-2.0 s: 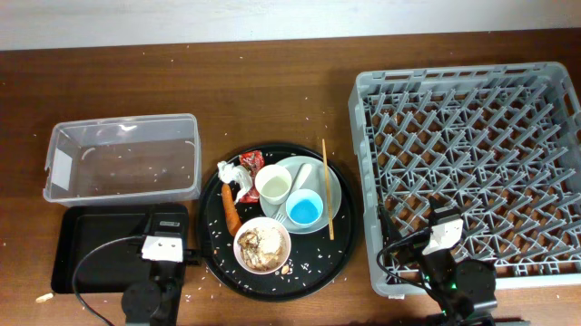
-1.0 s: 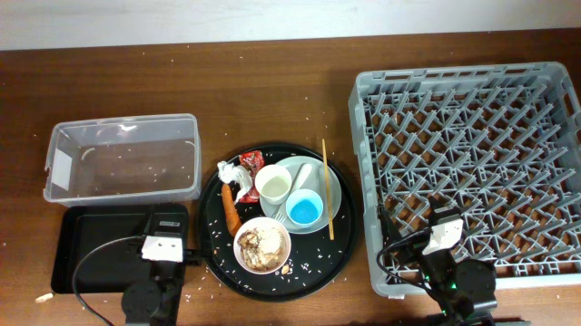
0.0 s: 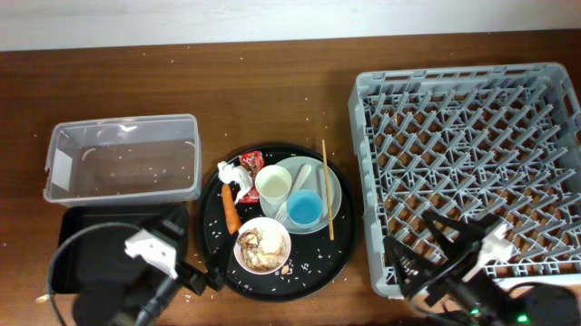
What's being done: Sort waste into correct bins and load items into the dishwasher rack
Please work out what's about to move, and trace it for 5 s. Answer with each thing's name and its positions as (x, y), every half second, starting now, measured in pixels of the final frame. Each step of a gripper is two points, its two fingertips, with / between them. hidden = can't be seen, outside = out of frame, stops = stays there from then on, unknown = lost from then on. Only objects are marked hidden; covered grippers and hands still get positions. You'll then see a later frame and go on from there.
white cup: (273, 183) (273, 183) (276, 184) (294, 187) (316, 190) (389, 205) (474, 221) (501, 229) (488, 230) (478, 231) hidden
blue cup: (304, 208) (304, 208) (304, 208) (304, 208) (304, 208) (304, 208) (304, 208) (304, 208) (304, 208) (308, 203) (329, 174)
robot's left gripper: (189, 206)/(236, 232) (213, 188)/(253, 195) (260, 179)/(265, 180) (242, 137)/(242, 137) (301, 169)/(301, 169) (308, 162)/(306, 181) (307, 156)/(307, 184) (307, 157)/(307, 184) (278, 174)/(309, 187) (281, 204)/(284, 205) (299, 147)/(299, 147)
robot's right gripper: (386, 235)/(422, 211) (386, 201)/(432, 202) (389, 222)/(436, 223) (381, 217)/(414, 211) (344, 218)/(355, 182) (342, 224)/(352, 195) (499, 229)/(534, 247) (481, 208)/(516, 229) (474, 196)/(523, 218) (467, 190)/(511, 214) (425, 201)/(458, 201)

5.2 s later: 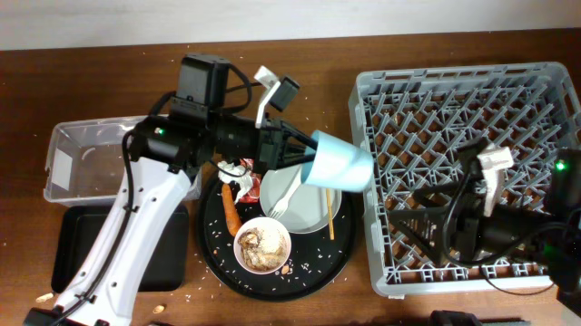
blue cup: (337, 163) (345, 186) (358, 186) (448, 186) (545, 199) (537, 219) (528, 229) stops
wooden chopstick: (328, 189) (328, 189) (328, 189) (328, 189) (328, 189) (328, 189) (328, 189) (328, 189) (328, 189) (326, 189) (351, 159)
robot's left gripper: (324, 153)/(324, 153) (336, 172)/(336, 172) (339, 170)/(339, 179) (336, 151)/(341, 179) (312, 163)/(334, 182) (302, 165)/(329, 184) (273, 169)/(308, 185) (272, 180)/(297, 186) (209, 164)/(248, 165) (195, 175)/(250, 177) (195, 175)/(250, 178)
robot's right gripper: (391, 216)/(413, 195) (371, 217)/(381, 189) (356, 213)/(364, 191) (451, 201)/(478, 206) (551, 201)/(573, 221) (537, 192)/(568, 222) (497, 182)/(531, 202) (440, 218)/(473, 217) (346, 203)/(375, 195) (314, 195)/(331, 193) (328, 185)/(328, 185)

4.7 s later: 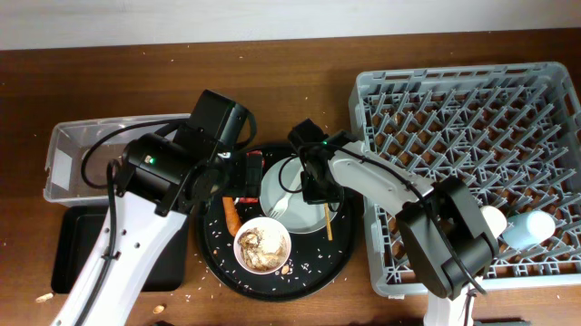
wooden chopstick: (325, 189) (368, 139) (382, 176) stops
white plastic fork: (290, 191) (290, 191) (290, 191) (290, 191) (292, 195) (297, 195) (302, 195) (306, 196) hidden hidden (380, 188)
robot's right gripper: (322, 196)/(324, 196) (368, 146)/(368, 146) (360, 162)/(378, 160) (288, 185)/(305, 187) (291, 191)/(293, 191) (309, 174)/(309, 174) (299, 193)/(319, 189) (308, 198)/(309, 198) (337, 166)/(337, 166) (375, 160)/(396, 159) (327, 212)/(346, 216)

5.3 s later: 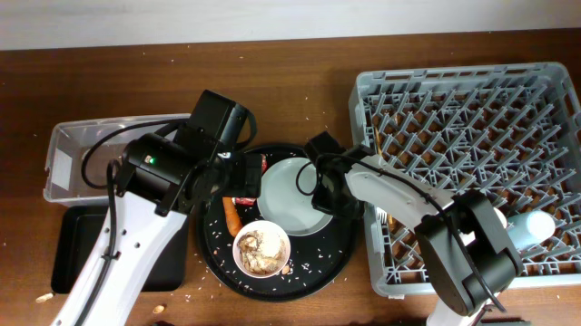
grey plate: (296, 197) (380, 139) (436, 121) (441, 140) stops
pink bowl: (261, 249) (261, 249) (261, 249) (261, 249) (261, 249) (261, 249) (265, 244) (274, 232) (231, 222) (191, 219) (155, 227)
rice and food scraps: (261, 252) (261, 252) (261, 252) (261, 252) (261, 252) (261, 252) (264, 247) (273, 235) (230, 224) (190, 228) (155, 251)
robot's left gripper: (195, 175)/(250, 178) (195, 175)/(250, 178) (195, 175)/(250, 178) (195, 175)/(250, 178) (209, 174)/(256, 175) (265, 263)/(282, 269) (277, 271)/(277, 271) (296, 250)/(296, 250) (290, 210)/(290, 210) (181, 204)/(181, 204) (146, 221)/(146, 221)
robot's right gripper: (334, 211)/(334, 211) (361, 168)/(361, 168) (509, 116)/(509, 116) (469, 133)/(504, 130) (477, 202)/(547, 205) (479, 212)/(549, 213) stops

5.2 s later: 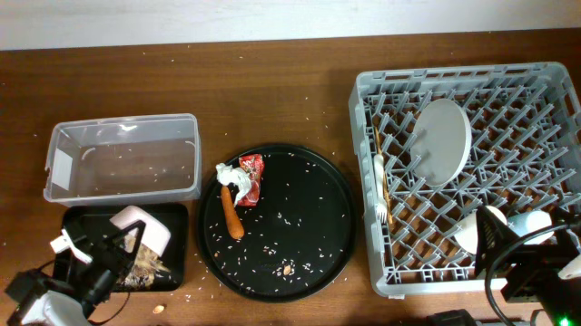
pink bowl: (141, 230) (142, 227) (168, 206) (233, 160) (298, 114) (346, 137) (395, 160) (394, 164) stops
robot's left gripper: (144, 223)/(144, 223) (141, 217)/(141, 217) (148, 222)/(148, 222) (159, 191)/(159, 191) (307, 127)/(307, 127) (417, 164)/(417, 164) (419, 167)/(421, 168) (373, 134)/(388, 135) (278, 177)/(315, 171) (250, 185)/(270, 188) (258, 200)/(258, 200)
robot's right gripper: (480, 209)/(550, 210) (481, 206)/(551, 206) (482, 203)/(553, 203) (483, 202)/(554, 202) (482, 202)/(553, 202) (480, 206)/(550, 206) (479, 209)/(548, 210) (478, 210)/(548, 211) (472, 215)/(540, 213) (465, 223)/(531, 220) (464, 225)/(530, 222)

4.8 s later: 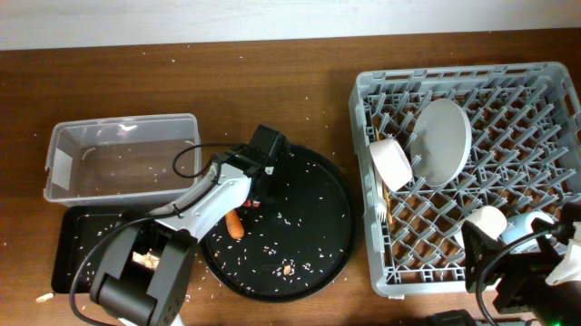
red wrapper: (251, 181) hidden hidden hidden hidden (166, 182) stops
crumpled white napkin: hidden hidden (234, 180) (234, 180) hidden hidden hidden hidden (163, 175) stops
carrot: (231, 213) (231, 213) (231, 213) (231, 213) (231, 213) (231, 213) (231, 213) (231, 213) (228, 211) (208, 205) (192, 199)
robot's left gripper: (263, 189)/(263, 189) (227, 168)/(229, 168) (254, 214)/(265, 218) (264, 187)/(264, 187) (154, 155)/(172, 149) (229, 180)/(249, 184) (246, 182)/(246, 182) (154, 147)/(177, 144) (213, 212)/(248, 211) (224, 228)/(239, 227) (192, 245)/(205, 242)

